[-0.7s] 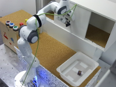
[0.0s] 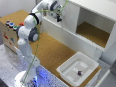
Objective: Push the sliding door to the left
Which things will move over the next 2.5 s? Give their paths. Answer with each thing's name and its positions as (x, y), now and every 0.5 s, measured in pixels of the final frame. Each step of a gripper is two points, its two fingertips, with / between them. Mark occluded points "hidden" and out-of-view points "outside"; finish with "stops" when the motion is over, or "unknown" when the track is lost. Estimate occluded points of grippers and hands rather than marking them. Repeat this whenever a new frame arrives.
white sliding door with black handle: (62, 13) (61, 12) (59, 11) (58, 11) stops
gripper: (59, 16)/(57, 15) (55, 14)/(54, 13) (54, 14)/(50, 12) (52, 18)/(48, 15) (47, 21)/(42, 19) (42, 21)/(36, 19)

